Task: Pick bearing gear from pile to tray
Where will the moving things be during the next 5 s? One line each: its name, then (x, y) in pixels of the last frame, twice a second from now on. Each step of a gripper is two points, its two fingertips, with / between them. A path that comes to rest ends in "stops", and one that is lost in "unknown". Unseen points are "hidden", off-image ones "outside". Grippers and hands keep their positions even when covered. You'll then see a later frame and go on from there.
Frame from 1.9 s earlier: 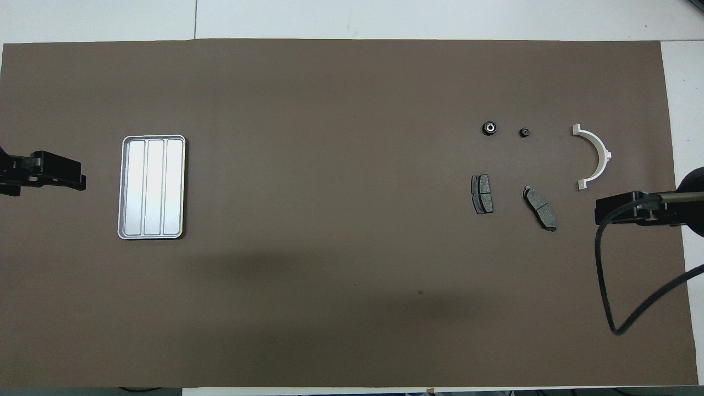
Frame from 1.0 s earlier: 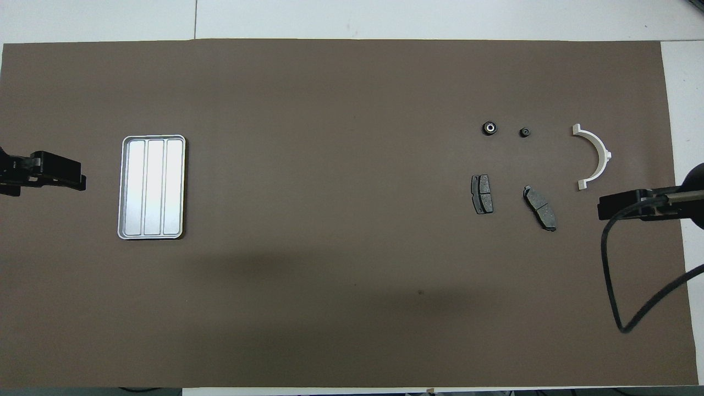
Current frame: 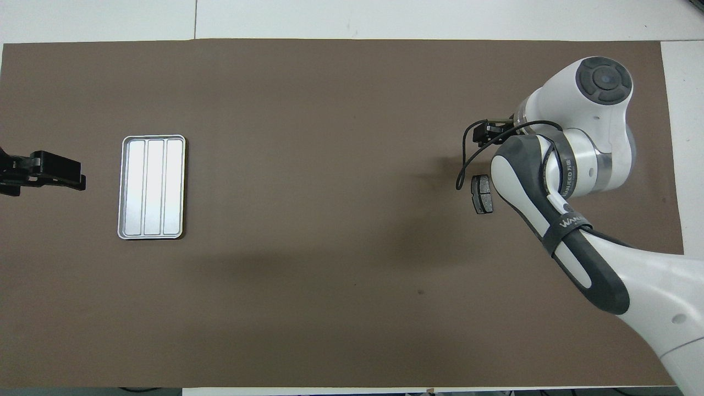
robot's left gripper: (78, 182)/(15, 188) (74, 179)/(11, 186) (73, 175)/(11, 182) (81, 167)/(20, 173) (81, 165)/(21, 172) (80, 159)/(20, 167) (80, 159)/(20, 167) (89, 163)/(31, 174) (122, 168)/(67, 179) (255, 161)/(212, 173) (322, 182)/(285, 193)
robot's right gripper: (522, 147)/(482, 142) (509, 141)/(472, 133) (504, 134)/(474, 128) (496, 128)/(482, 124) (502, 133)/(487, 129) (391, 174)/(376, 165) (315, 216)/(303, 206) (321, 211)/(310, 202) (352, 202)/(329, 183) (495, 138)/(452, 119) (543, 136)/(505, 120)

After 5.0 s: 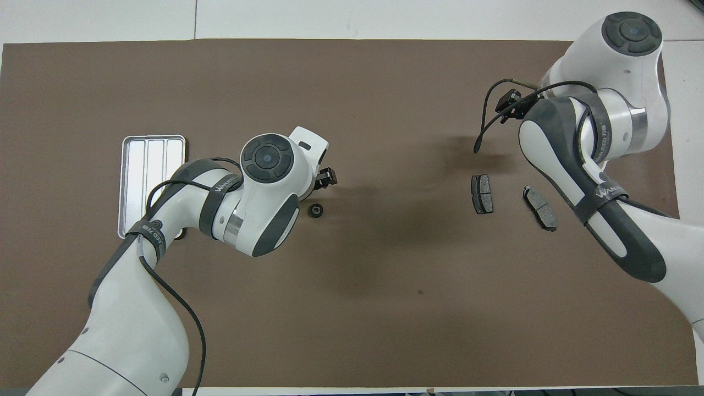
larger black bearing gear: (316, 210) (316, 210) hidden hidden hidden (143, 170) (129, 216) (145, 220) (150, 218) stops
smaller black bearing gear: hidden (525, 132) (525, 132) hidden hidden hidden hidden hidden hidden hidden (320, 199)
robot's left gripper: (320, 181)/(283, 192) (330, 191)/(294, 202) (333, 202)/(298, 214) (327, 209)/(304, 217) (302, 190)/(288, 194) (140, 177)/(124, 178) (129, 219)/(115, 219) (145, 221)/(130, 221) (156, 219)/(142, 219) (164, 217)/(135, 216) (238, 178)/(196, 186)
robot's right gripper: (543, 136)/(504, 120) (546, 137)/(510, 126) (541, 134)/(508, 124) (533, 132)/(513, 126) (528, 136)/(519, 133) (480, 141)/(469, 138) (354, 181)/(345, 175) (322, 199)/(315, 193) (329, 199)/(318, 190) (377, 171)/(347, 143) (480, 127)/(438, 111)

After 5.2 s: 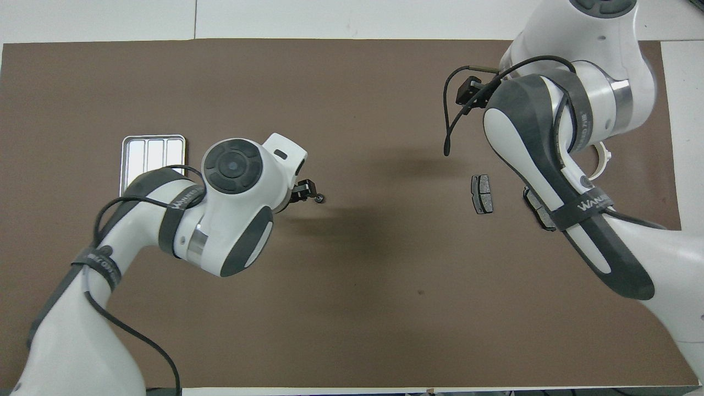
smaller black bearing gear: (320, 199) (320, 199) hidden hidden hidden hidden (142, 169) (152, 181) stops
robot's left gripper: (300, 194)/(259, 203) (324, 193)/(288, 203) (331, 194)/(298, 204) (322, 197)/(309, 201) (301, 181)/(291, 184) (164, 150)/(153, 151) (145, 177)/(136, 177) (153, 184)/(141, 184) (150, 160)/(108, 163) (82, 117)/(29, 130) (69, 175)/(10, 188)
robot's right gripper: (513, 120)/(468, 110) (555, 113)/(509, 112) (603, 125)/(550, 129) (645, 171)/(584, 175) (640, 183)/(580, 186) (643, 183)/(582, 186) (647, 183)/(585, 186) stops

